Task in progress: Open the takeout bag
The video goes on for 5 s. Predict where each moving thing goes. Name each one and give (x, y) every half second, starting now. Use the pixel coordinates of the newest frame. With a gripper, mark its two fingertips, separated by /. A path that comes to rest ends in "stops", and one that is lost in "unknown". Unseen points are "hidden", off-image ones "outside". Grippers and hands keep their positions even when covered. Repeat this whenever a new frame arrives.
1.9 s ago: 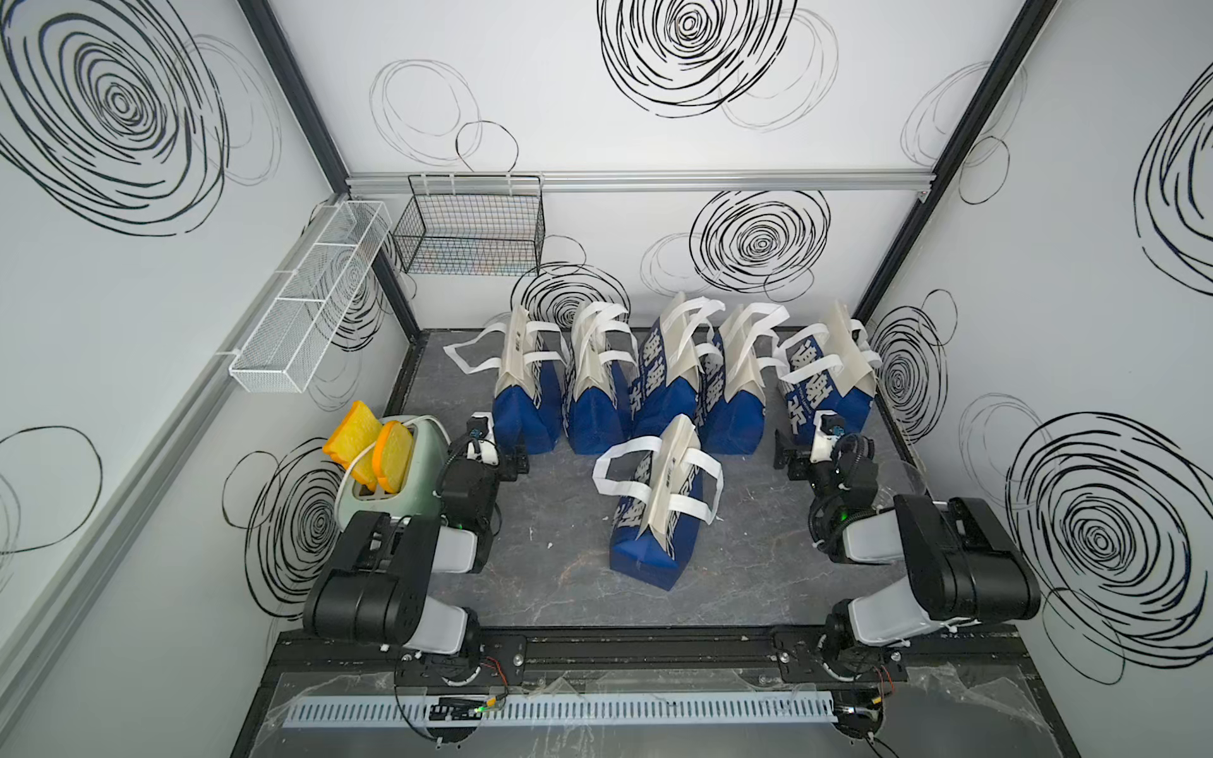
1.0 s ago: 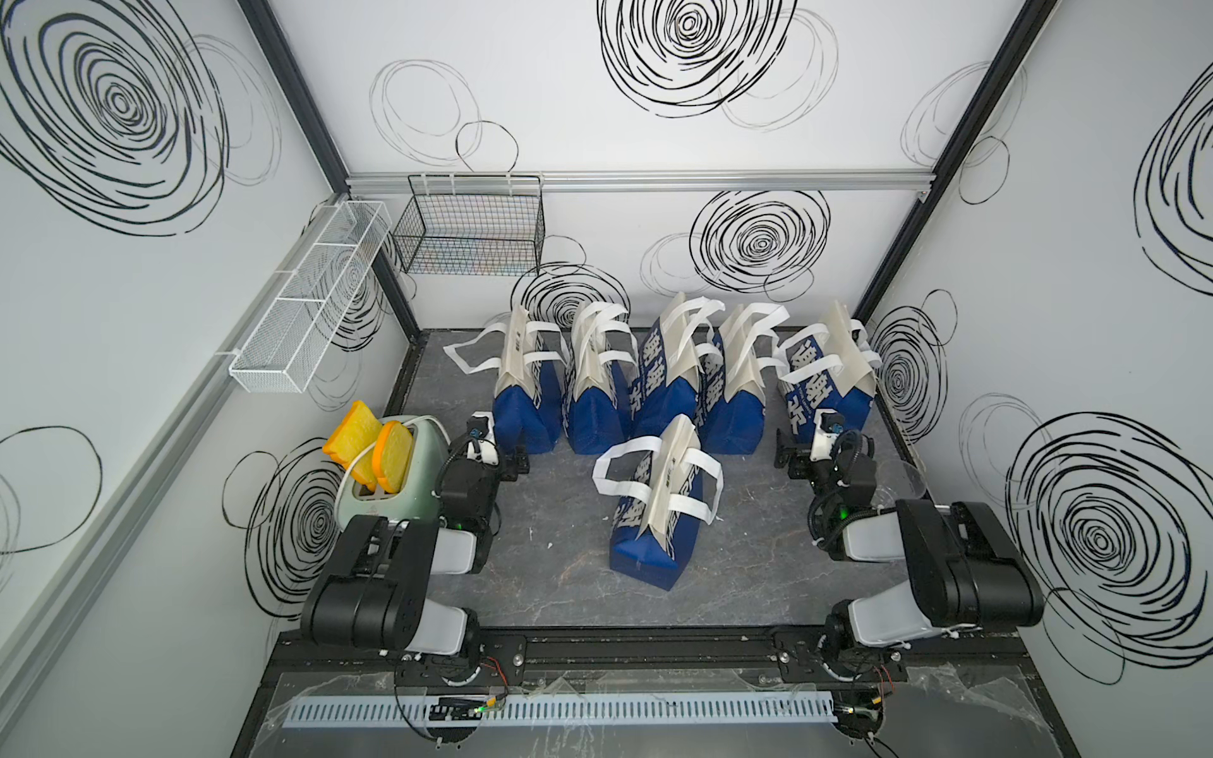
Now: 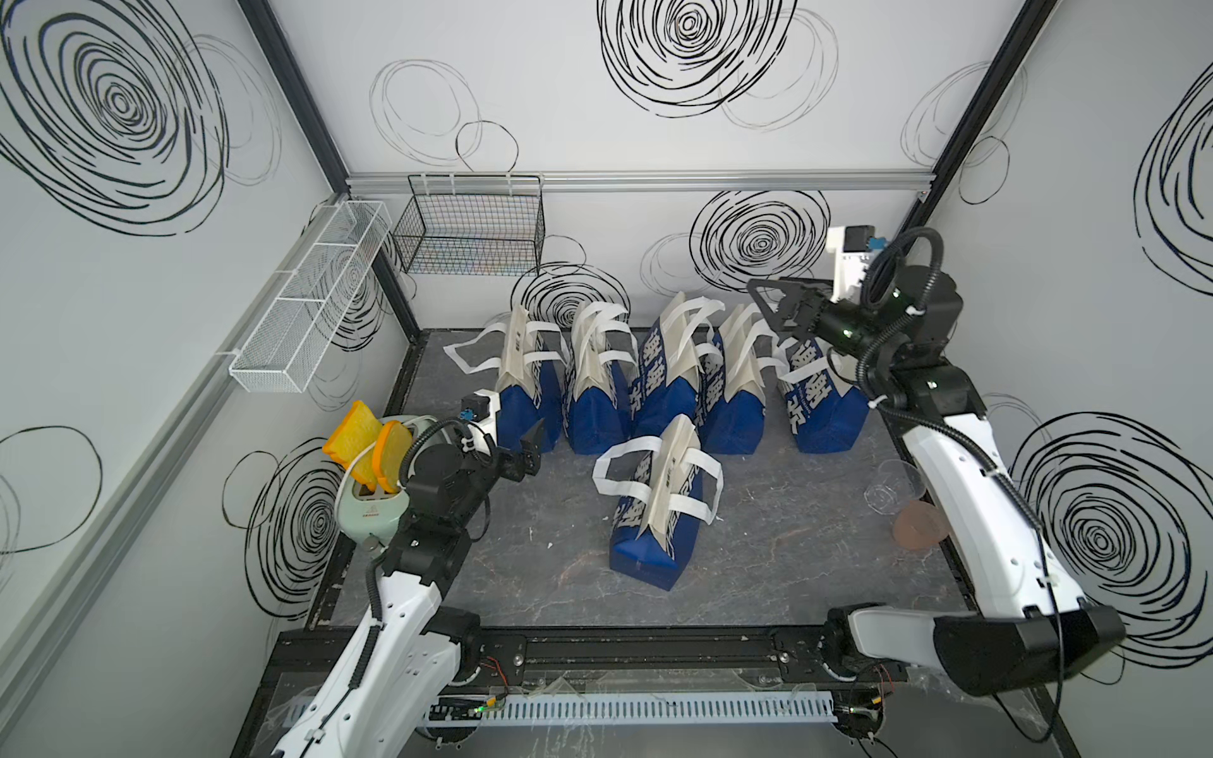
blue and cream takeout bag: (527, 385) (527, 385) (527, 385) (527, 385) (527, 383) (527, 378) (528, 379) (529, 382) (529, 389) (527, 404) (527, 411)
left gripper: (495, 415)/(544, 423) (501, 406)/(543, 412) (507, 396)/(543, 401) (512, 388)/(542, 392) (516, 383)/(540, 385) (517, 376)/(537, 378) (517, 377)/(534, 380) (517, 381)/(533, 385) (514, 390)/(528, 394) (511, 409)/(524, 413) (511, 419)/(524, 423)
right gripper: (747, 284)/(779, 339) (692, 286)/(719, 326) (637, 287)/(660, 313) (588, 292)/(606, 307) (570, 309)/(586, 320) (547, 331)/(561, 340) (531, 348)/(544, 360) (518, 363)/(532, 376) (514, 374)/(528, 388) (512, 400)/(525, 412) (512, 408)/(525, 420)

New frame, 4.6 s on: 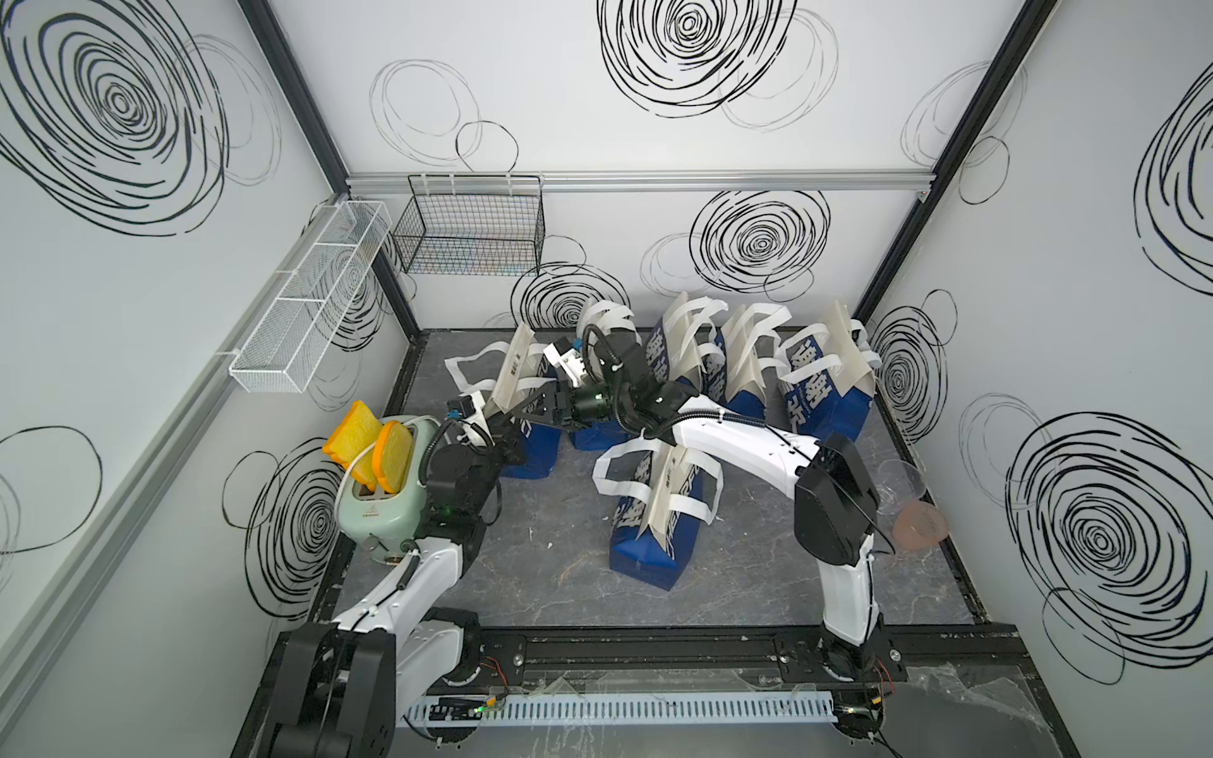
left gripper: (510, 413)/(523, 417) (511, 420)/(525, 425) (513, 428)/(526, 433) (514, 432)/(527, 438) (514, 434)/(527, 440) (514, 436)/(527, 442) (514, 436)/(527, 442) (511, 434)/(525, 439) (505, 432)/(519, 436) (498, 432)/(512, 436) (508, 431)/(522, 434)
right gripper: (512, 406)/(525, 417) (512, 409)/(525, 421) (513, 413)/(525, 426) (512, 417)/(525, 430) (508, 421)/(521, 432) (506, 421)/(519, 434) (508, 421)/(520, 434) (508, 418)/(520, 431) (509, 405)/(521, 417) (517, 381)/(529, 394) (517, 412)/(528, 426)

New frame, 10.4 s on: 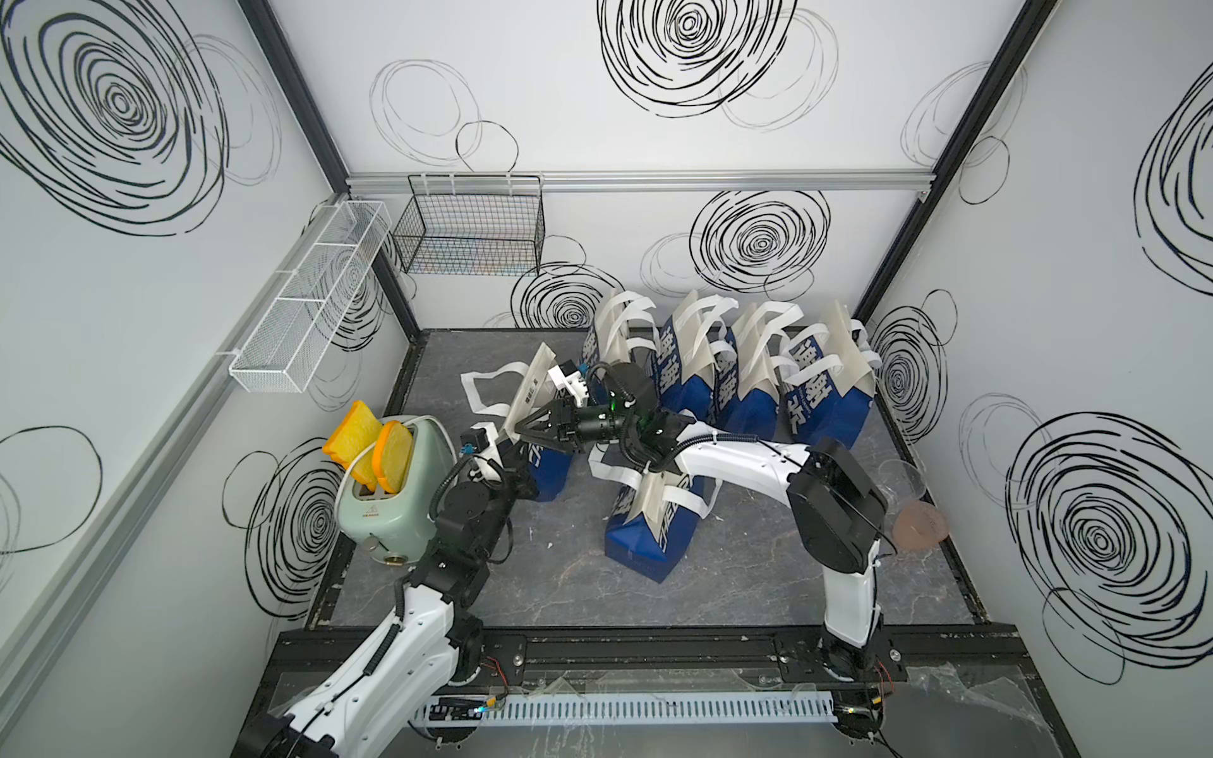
right gripper: (512, 426)/(523, 438) (510, 426)/(522, 438) (509, 426)/(520, 438) (508, 426)/(519, 438) (508, 426)/(519, 438) (506, 426)/(517, 438) (523, 387)/(534, 399) (533, 364)/(544, 376) (516, 402)/(527, 417) (515, 413)/(526, 429) (514, 425)/(525, 440)

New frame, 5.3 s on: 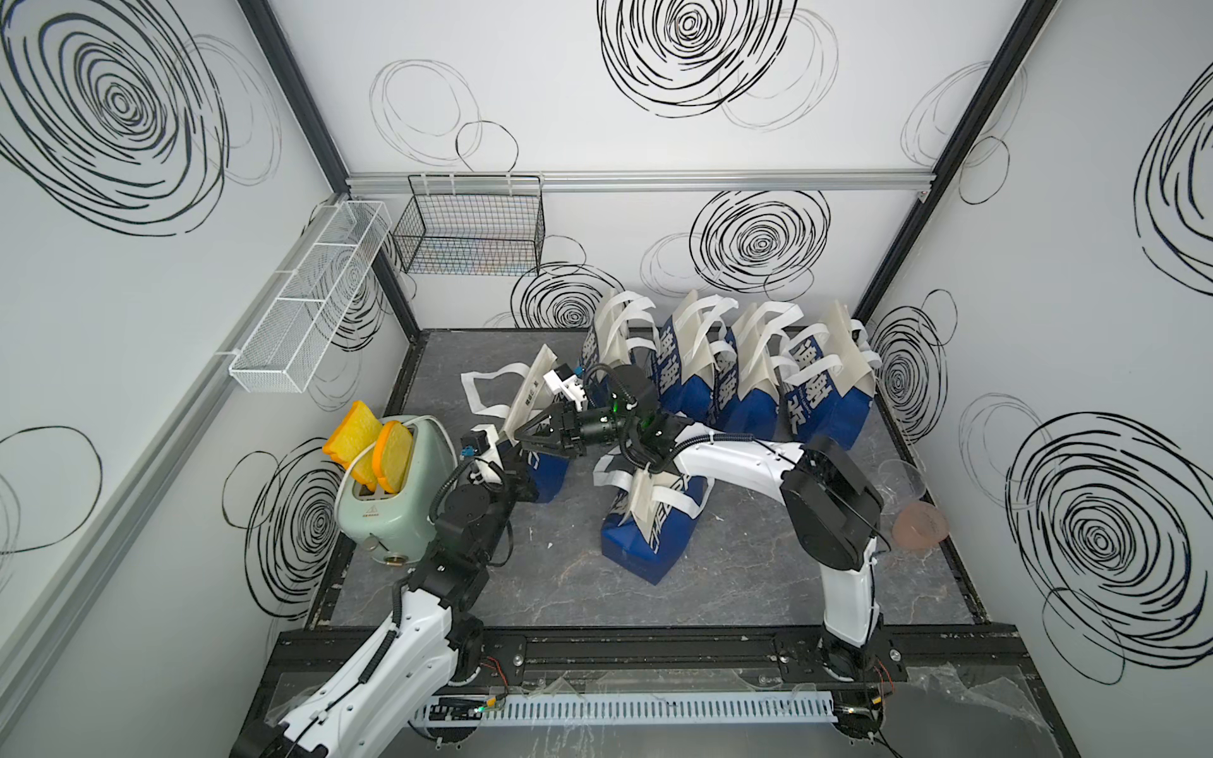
right gripper: (514, 432)/(525, 447) (509, 429)/(522, 444) (505, 426)/(519, 441) (504, 424)/(517, 438) (506, 428)/(517, 439) (506, 428)/(517, 440) (511, 428)/(522, 440) (517, 413)/(529, 424) (524, 393)/(537, 404) (531, 373)/(544, 385) (548, 433)/(569, 446)

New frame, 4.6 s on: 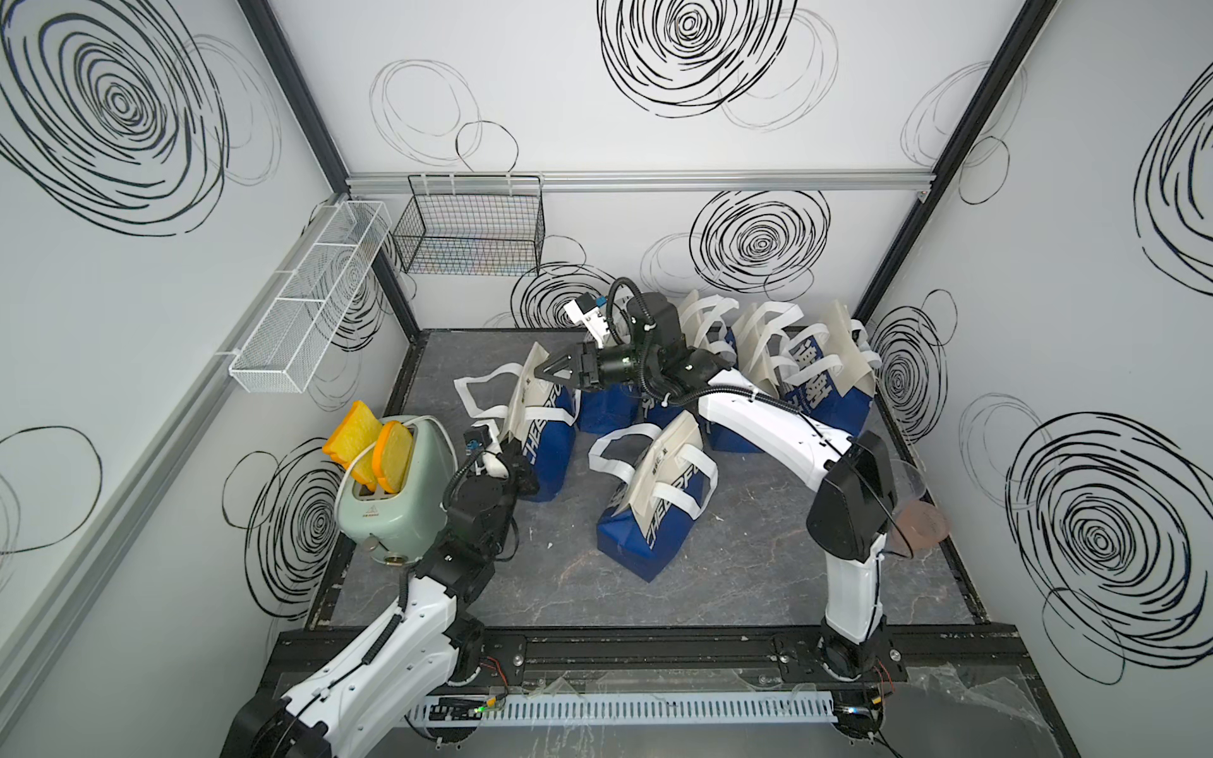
blue and cream takeout bag: (652, 498) (652, 498) (652, 498) (690, 514) (718, 500) (740, 496) (762, 491) stops
right gripper: (533, 370)/(546, 381) (552, 449)/(574, 462) (553, 512)/(567, 527) (614, 559)/(631, 559) (643, 515)/(656, 523) (618, 496)/(639, 510) (593, 478)/(622, 496) (539, 453)/(565, 468) (516, 440)/(536, 455) (512, 436)/(528, 451) (508, 438)/(523, 453)

